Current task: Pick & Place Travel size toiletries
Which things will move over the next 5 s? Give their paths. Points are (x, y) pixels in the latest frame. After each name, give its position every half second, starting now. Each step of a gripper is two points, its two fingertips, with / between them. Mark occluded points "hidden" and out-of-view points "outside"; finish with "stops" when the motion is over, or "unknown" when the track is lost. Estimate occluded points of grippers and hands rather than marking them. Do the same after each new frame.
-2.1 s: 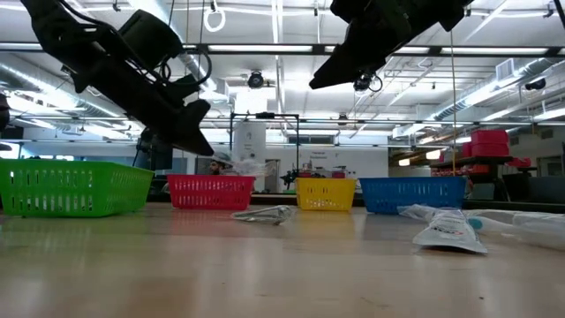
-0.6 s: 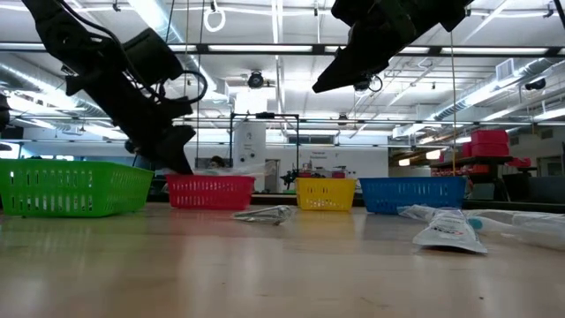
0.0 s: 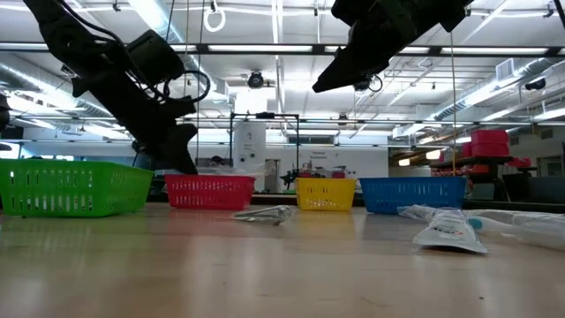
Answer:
wrapped metal nail clipper: (264, 215) (264, 215) (264, 215) (264, 215) (264, 215) (264, 215) (264, 215) (269, 214) (273, 213) (281, 207) (294, 196)
robot's left gripper: (193, 173)/(197, 174) (202, 159)/(209, 160) (194, 167)/(200, 169) (195, 171)/(200, 172) (208, 167)/(213, 169) (248, 132)/(253, 128) (257, 122)/(258, 114) (256, 199)/(248, 201) (250, 218)/(244, 222) (263, 209)/(263, 209) (277, 196)/(277, 196)
robot's right gripper: (321, 82)/(316, 89) (323, 78)/(316, 86) (323, 77)/(316, 86) (323, 77)/(316, 86) (325, 80)/(318, 88) (366, 110)/(353, 120) (378, 132)/(365, 143) (371, 136)/(365, 149) (368, 135)/(361, 147) (338, 156)/(331, 166) (320, 181)/(317, 180)

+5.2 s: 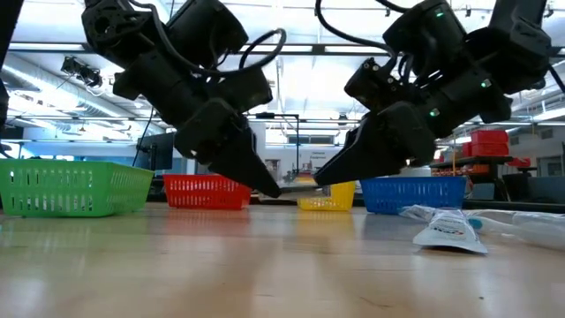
wrapped metal nail clipper: (299, 191) (306, 178) (308, 174) (320, 170) (332, 165) (333, 159) (331, 163) (336, 179) stops
robot's left gripper: (279, 194)/(279, 194) (288, 184)/(288, 184) (293, 177)/(294, 177) (293, 178)/(294, 177) (291, 177)/(295, 176) (293, 174)/(298, 173) (296, 170)/(303, 166) stops
robot's right gripper: (318, 181)/(315, 178) (319, 181)/(315, 181) (317, 181)/(316, 181) (318, 182)/(317, 182) (328, 189)/(328, 189) (342, 130)/(345, 129) (327, 163)/(331, 164) (321, 173)/(330, 173) (316, 169)/(327, 169) (350, 153)/(355, 151) (356, 173)/(360, 170)

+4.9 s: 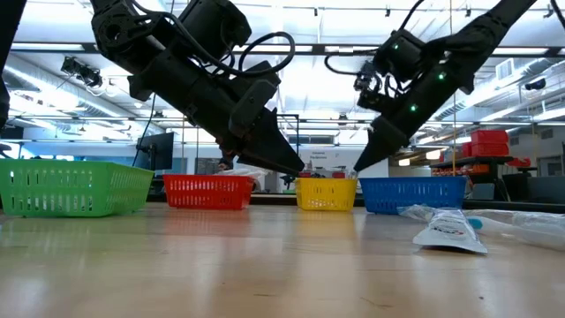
wrapped metal nail clipper: (338, 181) (338, 181) (339, 181) (338, 181) (334, 185) (329, 193) stops
white toothpaste tube: (449, 231) (449, 231) (449, 231) (449, 231) (449, 231) (449, 231) (449, 231) (449, 231) (447, 230) (429, 225) (384, 206)
robot's left gripper: (295, 171)/(302, 168) (295, 171)/(302, 168) (295, 171)/(302, 168) (295, 171)/(302, 168) (295, 171)/(302, 168) (295, 171)/(302, 169) (302, 165)/(309, 159) (302, 164)/(310, 157) (302, 164)/(311, 155) stops
robot's right gripper: (356, 169)/(360, 167) (351, 163)/(356, 158) (346, 150)/(353, 145) (360, 168)/(363, 164) (351, 172)/(355, 166) (339, 161)/(344, 157) (344, 135)/(346, 137) (447, 142)/(413, 155) (486, 222)/(423, 217) (462, 243)/(427, 236) (383, 201)/(372, 195)

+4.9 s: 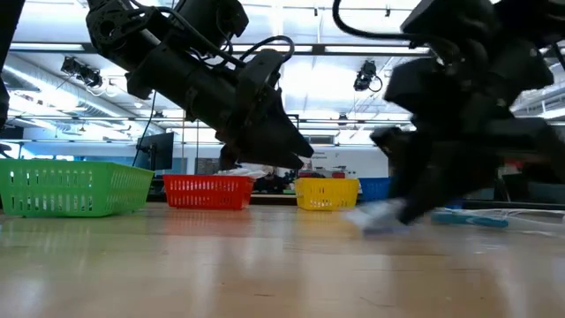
white toothpaste tube: (388, 215) (365, 170) (347, 155) (343, 155) (334, 156) (237, 115) (162, 110) (111, 135) (97, 150) hidden hidden
robot's left gripper: (302, 165)/(311, 154) (300, 170)/(312, 153) (305, 163)/(316, 147) (312, 152)/(314, 149) (308, 150)/(308, 150) (222, 107)/(222, 107) (126, 112)/(126, 112) (97, 118)/(97, 118) (84, 143)/(84, 143) (133, 118)/(136, 110) (197, 39)/(197, 25)
robot's right gripper: (404, 220)/(389, 215) (364, 176)/(358, 169) (346, 159)/(343, 154) (342, 159)/(340, 153) (341, 159)/(339, 152) (343, 162)/(341, 153) (338, 156)/(337, 148) (338, 156)/(337, 149) (338, 156)/(338, 149) (349, 163)/(344, 159) (470, 176)/(462, 184)

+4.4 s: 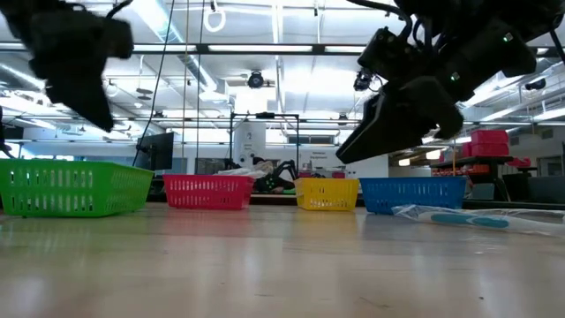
wrapped teal and white toothbrush: (486, 220) (486, 220) (486, 220) (468, 217) (380, 152) (320, 37) (321, 31) (291, 19) (275, 24) (278, 38) (262, 78)
robot's left gripper: (109, 133)/(111, 128) (196, 40)/(196, 25) (199, 56)/(199, 45) (201, 102)/(202, 95) (215, 94)/(218, 86) (234, 67)/(237, 56) (266, 26)/(269, 6) (273, 12)/outside (272, 12)/outside (272, 8)/(272, 4) (265, 52)/(266, 49)
robot's right gripper: (341, 159)/(338, 155) (442, 160)/(435, 168) (478, 222)/(471, 222) (451, 222)/(450, 221) (363, 151)/(362, 151) (307, 30)/(307, 32) (308, 19)/(307, 21) (281, 9)/(281, 11) (266, 12)/(265, 15) (265, 25)/(265, 29) (292, 70)/(292, 82)

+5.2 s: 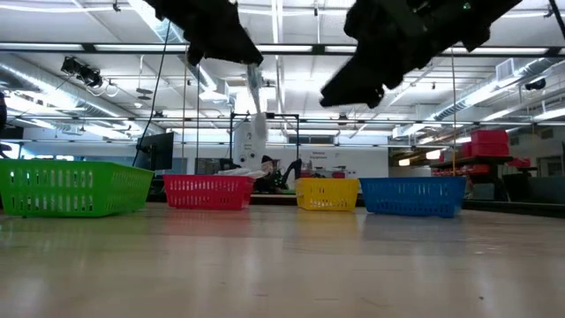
plastic-wrapped toothbrush: (231, 178) (227, 178) (222, 178) stops
red plastic basket: (208, 192) (203, 191) (198, 191) stops
wrapped teal and white toothbrush: (256, 94) (240, 121) (224, 148) (217, 168) stops
robot's left gripper: (261, 63)/(263, 61) (225, 105)/(227, 105) (220, 149)/(222, 150) (225, 158)/(230, 160) (235, 135)/(242, 137) (246, 110)/(248, 106) (197, 90)/(196, 70) (47, 152)/(14, 125) outside outside (65, 215)/(56, 216)
robot's right gripper: (320, 91)/(319, 100) (325, 109)/(327, 114) (325, 109)/(326, 114) (325, 109)/(326, 114) (324, 108)/(326, 113) (340, 121)/(341, 129) (355, 134)/(355, 142) (349, 128)/(349, 136) (347, 126)/(347, 135) (348, 127)/(348, 135) (410, 131)/(407, 137)

